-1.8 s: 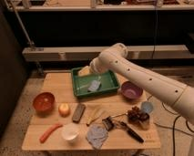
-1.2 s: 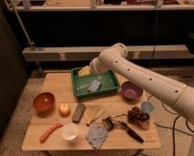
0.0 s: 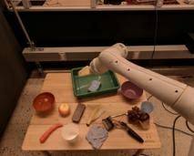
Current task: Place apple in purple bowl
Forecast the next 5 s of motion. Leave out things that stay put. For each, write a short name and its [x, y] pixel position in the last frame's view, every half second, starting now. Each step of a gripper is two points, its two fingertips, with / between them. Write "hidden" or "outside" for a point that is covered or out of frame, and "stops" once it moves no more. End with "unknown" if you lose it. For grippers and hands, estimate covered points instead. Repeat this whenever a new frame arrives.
red-yellow apple: [64, 110] [64, 110] [64, 110] [64, 110] [64, 110] [64, 110] [64, 110] [64, 110] [64, 110] [64, 109] [63, 105]
robot's right gripper: [99, 72]/[80, 75] [97, 74]/[78, 79] [88, 84]/[70, 95] [81, 98]/[66, 112] [74, 104]/[61, 121] [69, 103]/[57, 119] [68, 103]/[55, 118] [68, 99]/[57, 113] [69, 101]/[58, 116] [68, 105]/[61, 115] [65, 109]/[64, 110]

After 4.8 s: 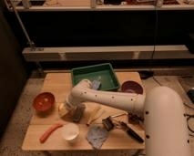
red-yellow apple: [64, 109] [62, 100] [59, 93] [62, 90] [73, 90] [84, 91] [108, 100] [133, 115] [147, 123] [150, 117] [153, 98]
robot's right gripper: [66, 108]/[62, 112] [63, 105]/[62, 106] [58, 93]/[57, 93] [58, 92]/[58, 93] [63, 91]/[62, 92] [83, 94]/[82, 95] [107, 101]/[105, 101] [134, 120]/[132, 120] [144, 130]/[143, 130] [147, 124]/[145, 124] [149, 99]/[148, 99]

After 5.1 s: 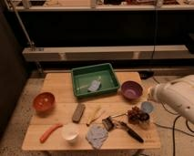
red-yellow apple: [154, 94] [147, 87] [140, 80] [138, 87] [135, 84] [131, 86] [131, 86] [134, 84] [134, 84] [133, 85] [131, 87]
robot's right gripper: [149, 95]/[148, 95] [144, 83]/[143, 82] [136, 81]/[135, 81] [136, 87]/[135, 86] [134, 85]/[132, 85] [128, 89]/[127, 89] [129, 85]/[128, 85] [132, 85]/[131, 84] [135, 86]/[129, 85] [140, 87]/[123, 84] [139, 87]/[121, 84]

